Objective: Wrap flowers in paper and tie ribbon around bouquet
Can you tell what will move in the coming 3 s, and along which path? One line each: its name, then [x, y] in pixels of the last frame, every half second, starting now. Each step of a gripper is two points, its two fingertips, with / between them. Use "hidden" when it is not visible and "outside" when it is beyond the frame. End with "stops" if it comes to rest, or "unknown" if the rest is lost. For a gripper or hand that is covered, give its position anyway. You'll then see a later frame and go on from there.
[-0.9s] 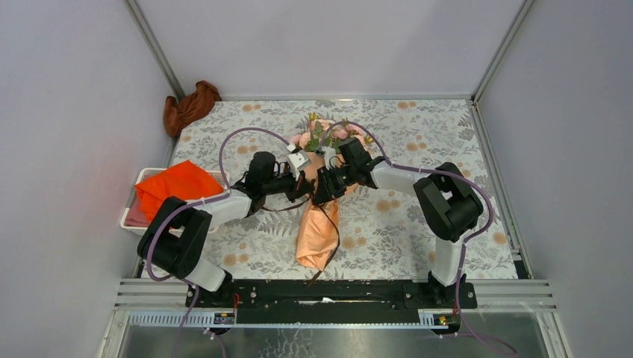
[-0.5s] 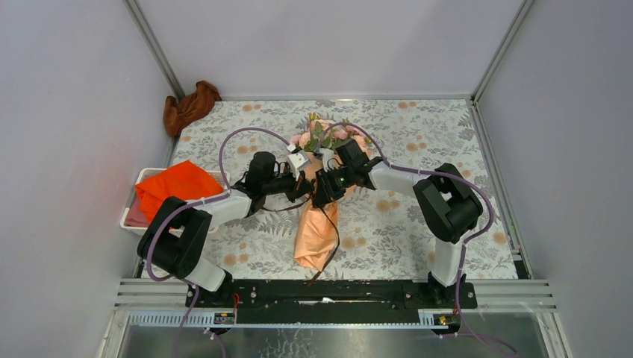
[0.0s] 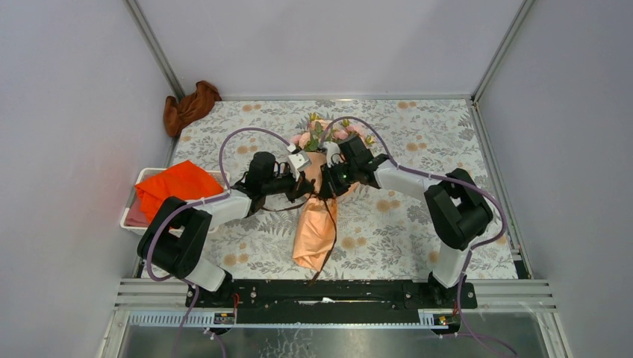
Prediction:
dark brown ribbon: [316, 219] [321, 211] [321, 203] [320, 199] [320, 199] [320, 200] [320, 205]
robot's left gripper: [315, 187]/[315, 187] [315, 187]/[315, 187] [308, 184]/[308, 184] [302, 181]/[302, 181] [299, 183]/[299, 183] [299, 187]/[299, 187] [294, 200]/[307, 198]
robot's right gripper: [320, 197]/[320, 197] [330, 187]/[330, 187] [344, 196]/[344, 196] [353, 207]/[353, 207] [352, 209]/[352, 209] [353, 209]/[354, 209] [358, 192]/[372, 190]

